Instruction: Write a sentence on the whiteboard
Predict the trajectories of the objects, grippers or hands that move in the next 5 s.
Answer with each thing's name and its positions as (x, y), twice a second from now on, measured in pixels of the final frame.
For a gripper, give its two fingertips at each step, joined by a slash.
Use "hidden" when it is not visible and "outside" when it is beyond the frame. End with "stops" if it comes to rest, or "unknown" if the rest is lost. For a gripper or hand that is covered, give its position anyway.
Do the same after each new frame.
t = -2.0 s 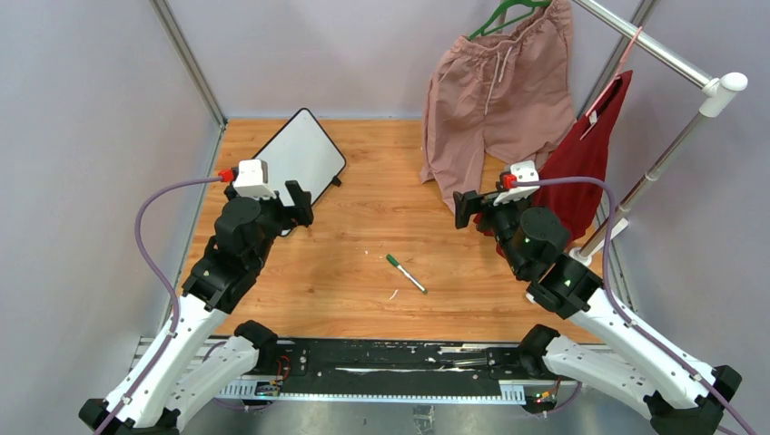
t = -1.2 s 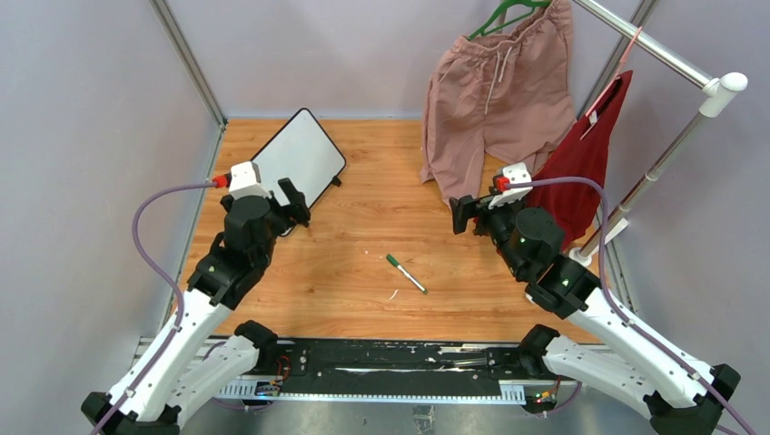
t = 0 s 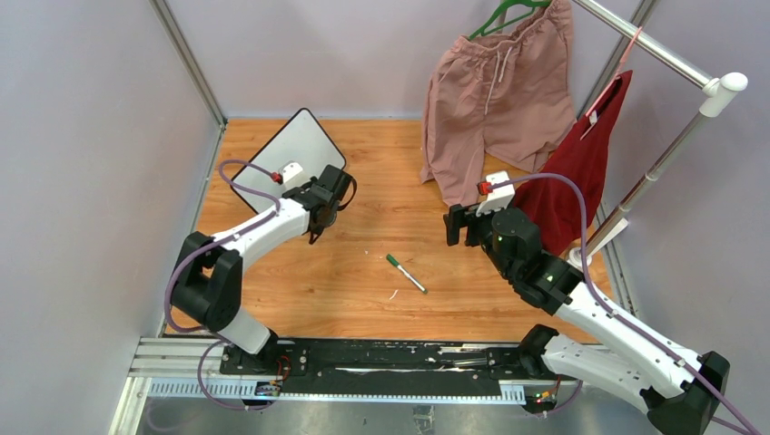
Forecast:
small whiteboard: (291, 172) (291, 172) (291, 172) (291, 171) (291, 171) (291, 171) (294, 170) (301, 170) (328, 171) (349, 175) (364, 182)
robot's left gripper: (301, 221)/(318, 207) (306, 222)/(320, 211) (302, 224)/(314, 214) (299, 226)/(309, 218) (297, 227)/(306, 220) (299, 225)/(304, 221) (299, 224)/(304, 221) (305, 225)/(310, 221) (319, 227)/(324, 225) (336, 229)/(342, 228) (347, 232)/(353, 231)

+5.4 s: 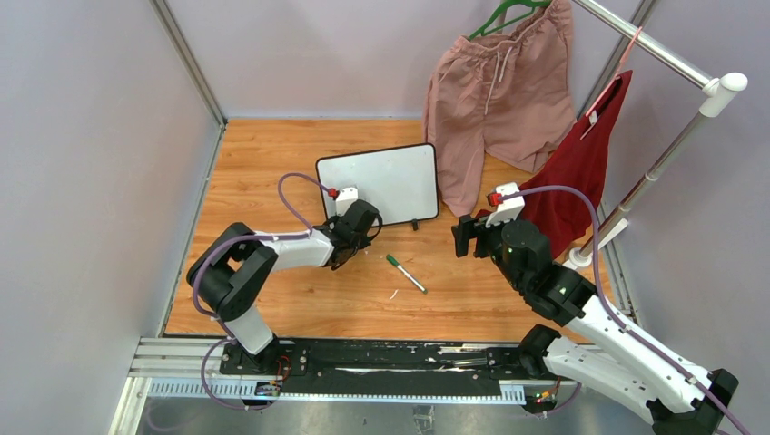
robot's left gripper: (356, 237)/(361, 236) (356, 240)/(367, 238) (340, 249)/(372, 244) (314, 209)/(350, 215) stops
robot's right gripper: (453, 226)/(486, 217) (454, 227)/(487, 218) (456, 230)/(489, 221) (436, 239)/(465, 226) (416, 264)/(443, 248) (411, 270)/(437, 254) (408, 274)/(430, 257) (403, 274)/(415, 263) (405, 276)/(415, 267) (406, 276)/(413, 270) (410, 274)/(411, 274)

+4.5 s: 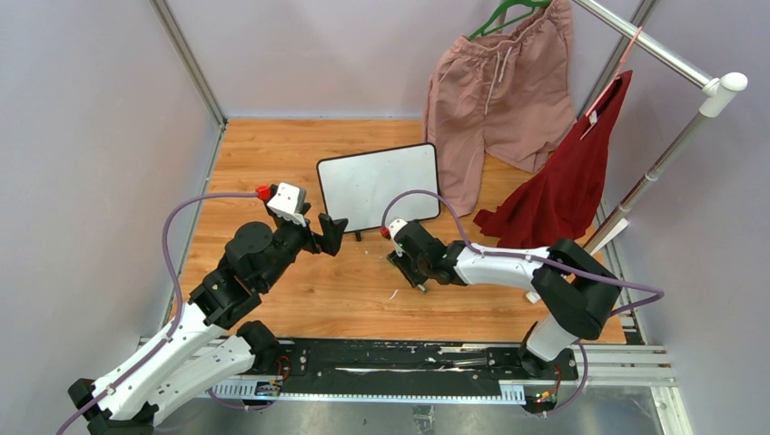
white marker pen: (408, 274) (410, 274) (410, 244) (403, 235) (399, 232) (396, 230) (395, 230) (393, 230) (384, 233) (383, 236) (384, 240)
green marker cap: (392, 260) (396, 260) (397, 224) (391, 213) (387, 210) (384, 207) (383, 206) (381, 207) (371, 211) stops
robot's left gripper: (310, 205)/(347, 218) (310, 205)/(346, 218) (324, 203)/(356, 215) (357, 195)/(380, 200) (374, 202)/(389, 203) (382, 205)/(391, 206) (386, 206)/(390, 206) (388, 208)/(389, 208) (378, 212)/(379, 213) stops
robot's right gripper: (406, 276)/(413, 270) (411, 274)/(411, 274) (411, 244)/(411, 244) (401, 233)/(402, 233) (399, 232)/(399, 232) (397, 232)/(397, 231) (395, 233)/(395, 232) (394, 232)/(394, 232) (377, 235)/(392, 220) (372, 236)/(380, 228) (379, 237)/(380, 236)

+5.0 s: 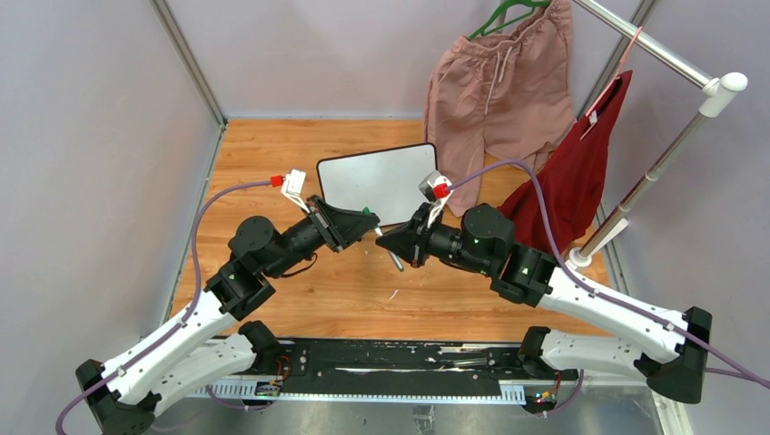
white marker pen: (384, 240) (394, 247) (412, 253) (431, 252) (440, 256) (444, 255) (443, 255) (438, 255) (418, 261) (400, 268) (395, 267)
green marker cap: (369, 216) (368, 213) (347, 209) (327, 217) hidden hidden hidden (334, 279) stops
robot's left gripper: (375, 214)/(376, 214) (380, 216)/(381, 217) (362, 197)/(363, 197) (319, 240)/(324, 239) (326, 278)/(330, 278) (333, 279)/(340, 278) (331, 278)/(344, 275) (328, 247)/(354, 242) (361, 224)/(372, 240) (374, 233)/(376, 257) (377, 242)/(377, 253)
robot's right gripper: (379, 237)/(380, 236) (387, 240)/(387, 240) (400, 249)/(401, 249) (431, 242)/(431, 241) (435, 249)/(436, 248) (441, 248)/(441, 247) (442, 248)/(443, 248) (436, 247)/(437, 247) (410, 256)/(410, 256) (389, 265)/(389, 264) (380, 265)/(381, 264)

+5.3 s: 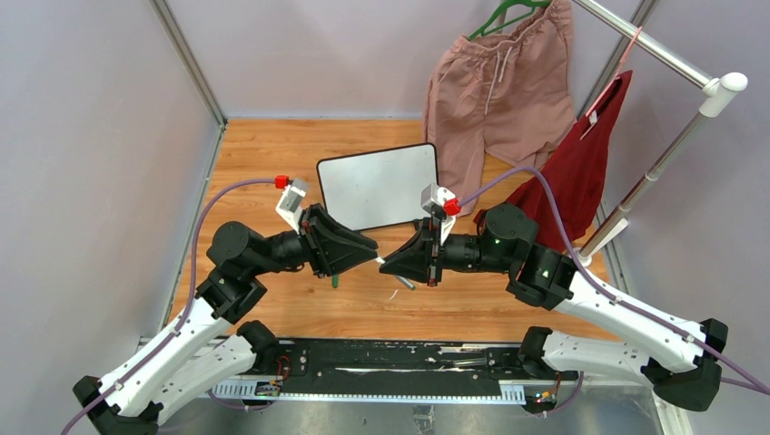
white marker pen: (391, 267) (387, 258) (370, 217) (359, 196) (356, 195) (357, 196) (358, 197) (359, 198) (380, 190) (410, 193) (420, 198)
robot's left gripper: (377, 244)/(377, 251) (369, 239)/(369, 239) (342, 196)/(342, 196) (328, 185)/(328, 185) (326, 184)/(326, 184) (326, 185)/(326, 185) (329, 186)/(328, 187) (329, 186)/(328, 187) (323, 188)/(326, 193) (277, 183)/(314, 182) (281, 185)/(317, 181)
robot's right gripper: (380, 266)/(380, 265) (378, 270)/(382, 248) (370, 230)/(381, 207) (352, 209)/(355, 197) (348, 203)/(349, 196) (350, 201)/(354, 190) (352, 196)/(353, 192) (352, 196)/(352, 194) (375, 193)/(376, 191) (409, 189)/(412, 187) (420, 195)/(423, 194)

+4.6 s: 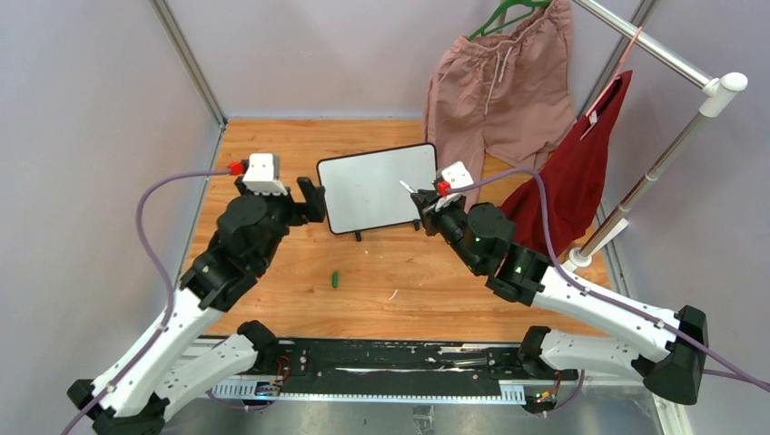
white marker pen: (416, 195) (421, 199) (418, 204) (402, 204) (383, 205) (365, 199) (352, 190) stops
robot's left gripper: (282, 185)/(321, 185) (287, 181)/(321, 179) (288, 186)/(318, 178) (306, 190)/(323, 182) (311, 184)/(324, 179) (314, 189)/(326, 185) (318, 191)/(327, 187) (319, 189)/(326, 185) stops
robot's right gripper: (413, 192)/(417, 190) (419, 196)/(422, 195) (414, 200)/(418, 199) (396, 198)/(399, 196) (381, 202)/(384, 200) (357, 194)/(360, 192) (344, 183)/(347, 181) (342, 182)/(345, 181) (343, 179)/(346, 177) stops

